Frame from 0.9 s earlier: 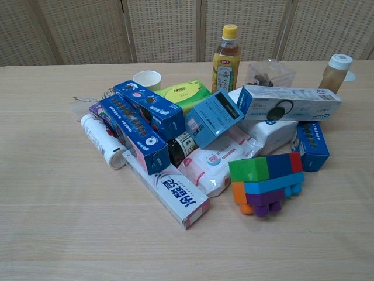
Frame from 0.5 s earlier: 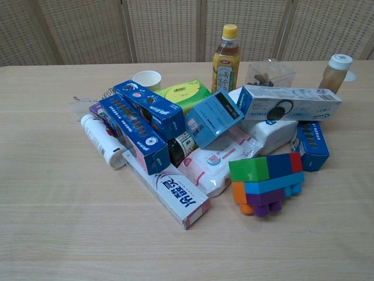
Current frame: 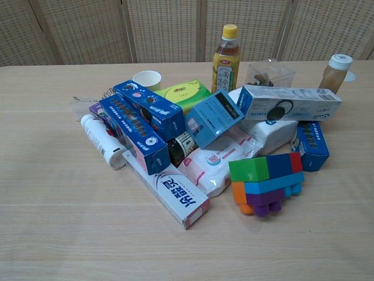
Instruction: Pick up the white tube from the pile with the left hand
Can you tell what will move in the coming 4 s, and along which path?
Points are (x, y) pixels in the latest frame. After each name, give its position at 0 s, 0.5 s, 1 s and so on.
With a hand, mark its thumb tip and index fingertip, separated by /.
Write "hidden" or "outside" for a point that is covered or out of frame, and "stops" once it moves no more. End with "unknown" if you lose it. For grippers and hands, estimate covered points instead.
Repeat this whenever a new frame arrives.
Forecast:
white tube: (103, 142) (103, 142) (103, 143) (84, 153) (61, 166) (59, 163) (47, 145) (33, 56) (25, 2)
left robot hand: outside (61, 158)/(99, 118) (64, 163)/(102, 123) (44, 172)/(85, 129) (39, 184)/(82, 143) (60, 177)/(78, 156) (50, 157)/(69, 131) outside outside

